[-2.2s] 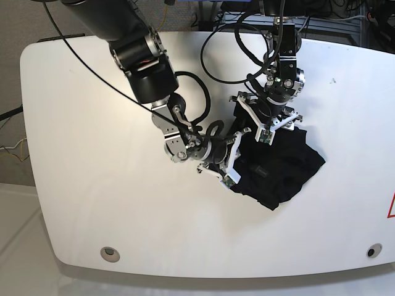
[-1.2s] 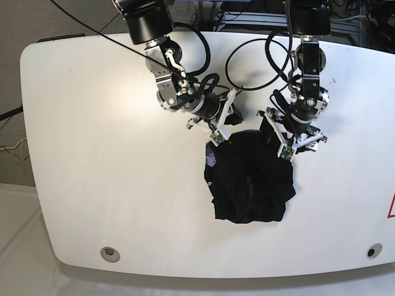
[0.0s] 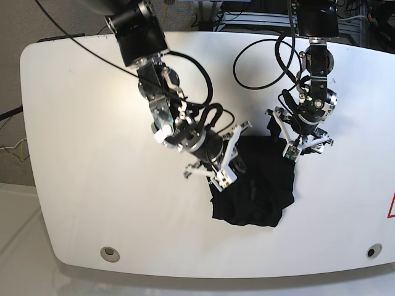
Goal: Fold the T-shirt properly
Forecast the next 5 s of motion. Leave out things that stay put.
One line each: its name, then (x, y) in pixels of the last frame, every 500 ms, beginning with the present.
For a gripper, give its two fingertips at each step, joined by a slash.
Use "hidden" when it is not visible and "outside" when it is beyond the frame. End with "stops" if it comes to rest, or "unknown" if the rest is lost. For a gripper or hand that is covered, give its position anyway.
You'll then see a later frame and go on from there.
robot's left gripper: (299, 153)/(276, 143) (299, 152)/(276, 141) (298, 150)/(276, 139) (297, 146)/(275, 135) (298, 147)/(275, 136) (297, 144)/(275, 133) (297, 143)/(275, 133) (299, 144)/(277, 133) (331, 170)/(307, 162) (343, 173)/(316, 165) (382, 152)/(356, 148)
robot's right gripper: (243, 167)/(241, 168) (245, 189)/(244, 190) (241, 189)/(240, 190) (241, 186)/(240, 187) (243, 185)/(242, 185) (229, 187)/(228, 188) (219, 191)/(218, 192) (206, 190)/(204, 191) (166, 201)/(165, 201) (120, 182)/(118, 182) (81, 142)/(80, 142)

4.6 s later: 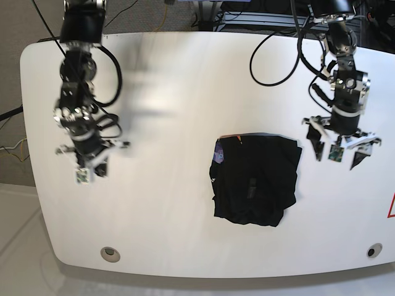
robot's left gripper: (349, 169)/(323, 161) (390, 146)/(364, 142) outside outside (393, 39)/(372, 40) (358, 11)/(338, 11) (310, 6)/(291, 4) (286, 11)/(267, 6) (268, 27)/(252, 22) (263, 27)/(247, 22) (269, 18)/(253, 12)
robot's right gripper: (108, 175)/(106, 175) (71, 132)/(69, 132) (24, 95)/(23, 94) (1, 54)/outside (20, 21)/(19, 21) outside outside outside (172, 2)/(167, 2) (170, 5)/(165, 5) outside

